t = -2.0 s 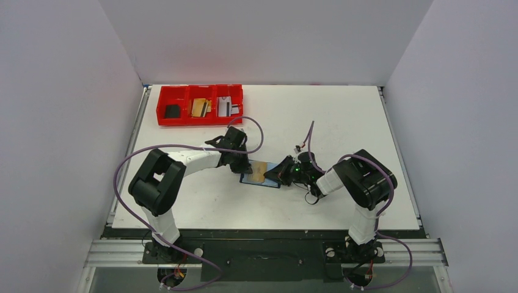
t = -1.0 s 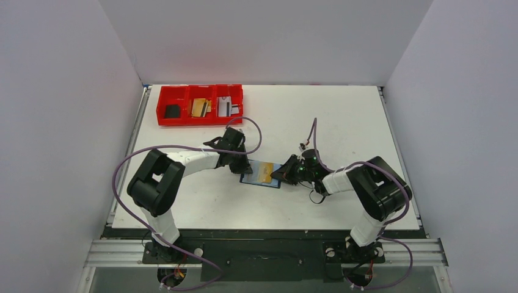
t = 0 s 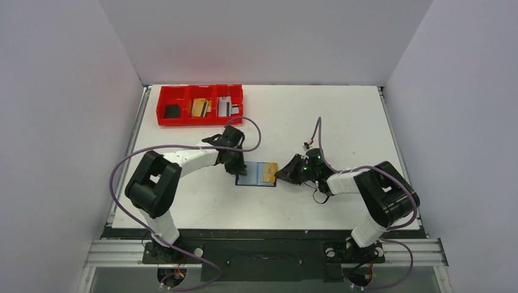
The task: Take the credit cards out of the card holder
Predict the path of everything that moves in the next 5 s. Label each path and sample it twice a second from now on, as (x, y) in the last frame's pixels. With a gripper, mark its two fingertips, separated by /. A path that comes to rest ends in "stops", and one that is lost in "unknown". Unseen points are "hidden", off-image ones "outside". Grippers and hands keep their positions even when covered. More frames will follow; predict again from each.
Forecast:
gold credit card: (270, 172) (269, 170) (268, 164) (266, 158) (266, 155) (266, 153) (264, 156) (230, 112) (215, 107) hidden hidden
robot's left gripper: (245, 173)/(246, 173) (246, 163)/(253, 161) (252, 163)/(260, 159) (258, 160)/(264, 153) (260, 157)/(266, 150) (263, 154)/(264, 153) (262, 154)/(262, 154) (227, 110)/(227, 110) (199, 96)/(199, 96) (201, 98)/(201, 98) (196, 100)/(202, 101)
robot's right gripper: (275, 174)/(275, 174) (272, 170)/(272, 170) (272, 166)/(272, 166) (271, 159)/(271, 159) (271, 155)/(271, 155) (271, 155)/(271, 155) (272, 152)/(278, 158) (281, 158)/(290, 164) (285, 161)/(295, 167) stops

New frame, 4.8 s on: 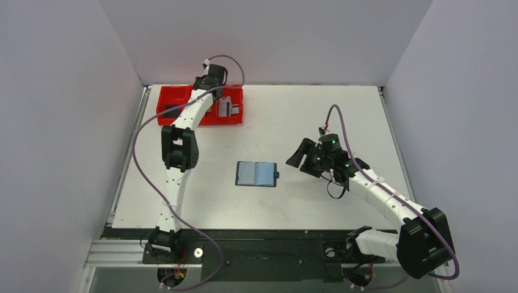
robot's left gripper: (196, 100)/(201, 101) (196, 92)/(202, 92) (210, 121)/(217, 120) (215, 155)/(222, 153) (215, 160)/(222, 158) (216, 161)/(223, 159) (217, 164)/(224, 161) (229, 174)/(236, 172) (236, 176)/(242, 174) (238, 177)/(244, 175) (242, 177)/(247, 175)
robot's right gripper: (287, 162)/(298, 168) (289, 162)/(299, 167) (285, 160)/(296, 165) (265, 156)/(277, 160) (252, 160)/(263, 162) (242, 171)/(254, 172) (247, 175)/(252, 175) stops

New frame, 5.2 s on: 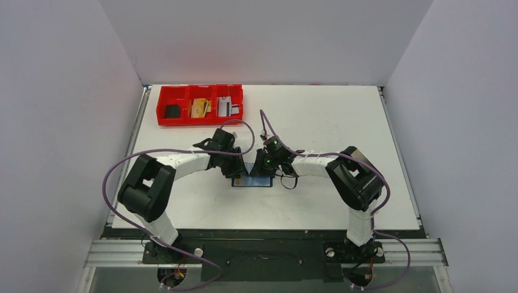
robot's left gripper: (243, 176)/(248, 175) (247, 176)/(247, 176) (246, 175)/(246, 175) (245, 175)/(245, 175) (249, 173)/(249, 173) (257, 171)/(258, 171) (258, 169)/(265, 166) (257, 168)/(266, 165) (246, 166)/(255, 163) (232, 165)/(236, 164) (233, 169)/(235, 168)
robot's right gripper: (250, 175)/(250, 175) (250, 175)/(250, 175) (256, 173)/(261, 174) (271, 174)/(272, 175) (271, 175)/(271, 175) (270, 175)/(270, 175) (270, 175)/(270, 175) (271, 166)/(271, 166) (262, 165)/(262, 165) (245, 169)/(248, 170) (245, 171)/(247, 171)

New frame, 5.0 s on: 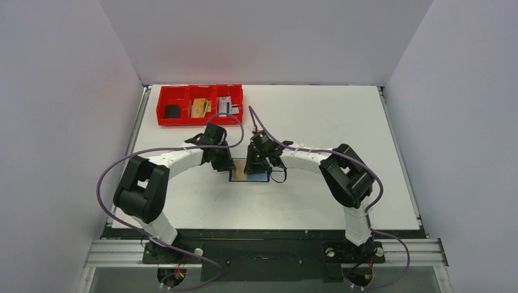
blue card holder: (249, 170) (250, 169) (253, 168) (256, 168) stops
gold credit card: (240, 170) (243, 169) (247, 168) (251, 167) (252, 167) (252, 167) (252, 167) (252, 167) (254, 167) stops
robot's left gripper: (233, 169)/(235, 168) (236, 171)/(237, 171) (241, 169)/(241, 169) (244, 168)/(244, 168) stops
robot's right gripper: (245, 171)/(248, 171) (244, 168)/(249, 170) (248, 166)/(252, 169) (253, 164)/(257, 168) (258, 163)/(259, 165) (259, 165)/(259, 165) (258, 165)/(258, 166) (258, 166)/(258, 166) (260, 165)/(260, 165) (262, 165)/(262, 165) (264, 166)/(264, 166)

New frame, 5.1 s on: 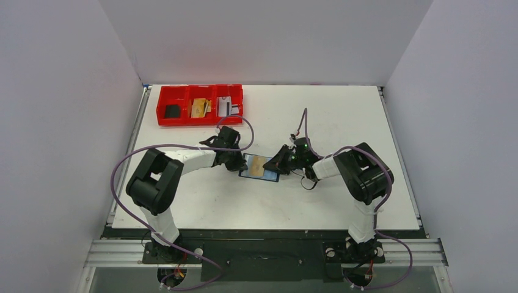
gold credit card: (257, 167) (257, 167) (257, 167) (257, 167) (257, 167) (260, 167) (262, 168) (264, 168) (267, 168) stops
robot's right gripper: (264, 166)/(264, 166) (264, 163)/(265, 164) (263, 163)/(263, 164) (262, 163)/(262, 163) (264, 164)/(264, 164) (267, 164)/(267, 164) (269, 164)/(269, 164) (271, 165)/(271, 165) (274, 165)/(274, 165) stops

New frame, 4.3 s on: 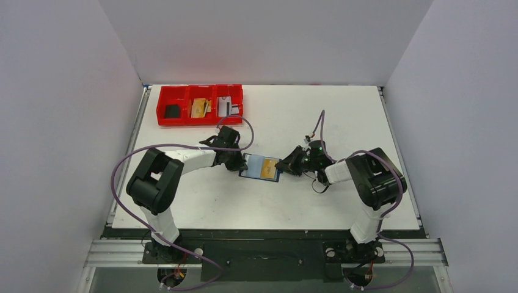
gold credit card: (269, 168) (269, 168) (269, 168) (270, 163) (270, 158) (270, 155) (263, 149) (240, 126) (218, 106) hidden hidden
robot's left gripper: (247, 168)/(247, 168) (244, 169)/(245, 168) (249, 163)/(255, 161) (258, 166)/(265, 164) (263, 161)/(271, 157) (270, 158)/(270, 157) (268, 156)/(268, 156) (241, 125)/(241, 125) (206, 100)/(206, 100) (200, 98)/(200, 98) (196, 106)/(197, 106)
robot's right gripper: (276, 165)/(276, 165) (276, 166)/(276, 166) (275, 165)/(275, 165) (276, 159)/(276, 159) (276, 154)/(276, 154) (276, 152)/(276, 152) (276, 149)/(279, 155) (282, 153)/(289, 159) (286, 158)/(294, 163) (290, 160)/(299, 165) (290, 162)/(299, 166)

